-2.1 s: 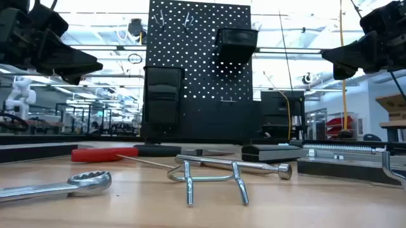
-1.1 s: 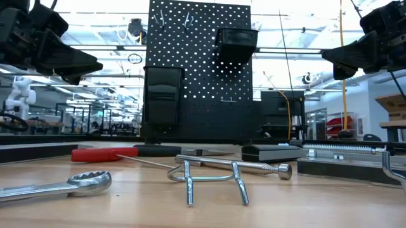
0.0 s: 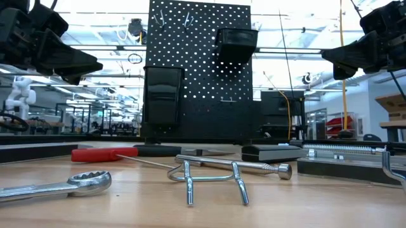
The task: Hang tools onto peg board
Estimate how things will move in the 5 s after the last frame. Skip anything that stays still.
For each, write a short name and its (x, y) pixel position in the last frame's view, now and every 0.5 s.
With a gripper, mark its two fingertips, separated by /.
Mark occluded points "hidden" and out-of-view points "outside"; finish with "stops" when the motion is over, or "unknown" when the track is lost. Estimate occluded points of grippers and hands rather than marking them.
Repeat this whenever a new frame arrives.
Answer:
robot's left gripper: (101, 69)/(96, 64) (101, 69)/(96, 64) (103, 67)/(98, 63) (107, 34)/(103, 26) outside outside outside outside (128, 1)/outside (130, 5)/outside (132, 16)/(126, 10)
robot's right gripper: (322, 56)/(322, 56) (322, 56)/(322, 56) outside (326, 6)/(326, 6) (327, 5)/(327, 5) outside outside outside (338, 28)/(327, 53) (299, 39)/(293, 49) (276, 84)/(271, 86)

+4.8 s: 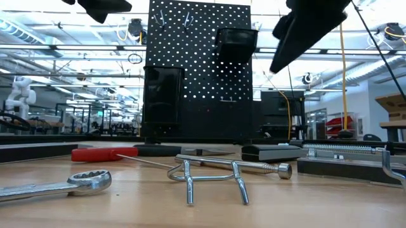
black C-clamp: (346, 147) (346, 147) (346, 147) (346, 147) (346, 147) (346, 147) (346, 147) (345, 147) (344, 147) (342, 147) (316, 114)
robot's left gripper: (131, 9)/(124, 2) (133, 30)/(126, 25) (127, 36)/(121, 32) (128, 35)/(125, 32) stops
robot's right gripper: (275, 69)/(270, 74) (311, 102)/(304, 104) (368, 129)/(361, 125) (367, 133)/(368, 133) (361, 143)/(363, 142) (357, 144)/(359, 144) (344, 142)/(348, 142) (348, 155)/(351, 151) (348, 163)/(349, 161) (337, 158)/(338, 155) (316, 125)/(317, 123)

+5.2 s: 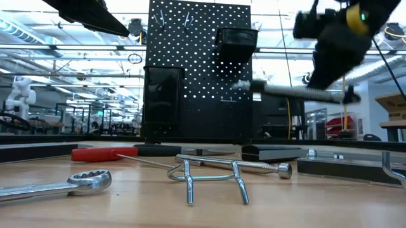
black C-clamp: (301, 93) (284, 34) hidden hidden hidden (189, 0) (174, 1) (170, 1) (170, 2) (170, 2) (167, 6)
robot's left gripper: (129, 35)/(125, 32) (129, 35)/(126, 33) (130, 35)/(128, 33) (130, 34)/(129, 33) outside outside outside outside outside outside outside
robot's right gripper: (301, 98)/(301, 98) (259, 8)/(259, 12) outside outside outside outside outside outside outside outside (178, 5)/outside

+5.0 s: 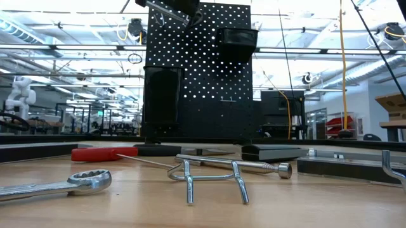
black C-clamp: (167, 6) (174, 12) (171, 8) (170, 11) (167, 18) (166, 16) (165, 13) (164, 11) (162, 21) (168, 25) (169, 25)
robot's right gripper: (178, 5)/outside (182, 9)/(184, 3) (181, 8)/(183, 2) (182, 12)/(184, 5) (178, 12)/(181, 4) (181, 9)/(183, 2) (177, 11)/(180, 4) (172, 6)/outside (174, 12)/(176, 5) (176, 19)/(176, 11) (174, 13)/(173, 5)

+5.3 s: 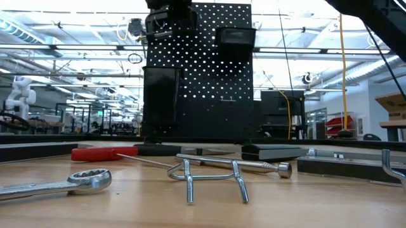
black C-clamp: (169, 25) (172, 27) (172, 30) (171, 33) (171, 32) (169, 34) (169, 34) (172, 25) (173, 5) hidden hidden
small metal peg hook: hidden hidden hidden hidden hidden (220, 130) (357, 144) (377, 151) stops
robot's right gripper: (177, 17)/(176, 9) (180, 20)/(180, 12) (180, 27)/(181, 15) (180, 28)/(180, 11) (178, 25)/(177, 8) (177, 30)/(176, 13) (177, 29)/(176, 13) (176, 16)/(176, 15) outside outside outside

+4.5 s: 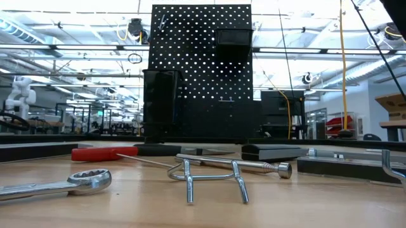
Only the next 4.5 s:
black C-clamp: hidden hidden hidden hidden (345, 109) (348, 133) (352, 147) stops
robot's right gripper: outside outside outside (313, 44)/(313, 44) (339, 112)/(339, 112) (335, 120)/(335, 120) (340, 115)/(343, 115) (360, 120)/(367, 119) (371, 151)/(378, 149) (375, 159)/(380, 158)

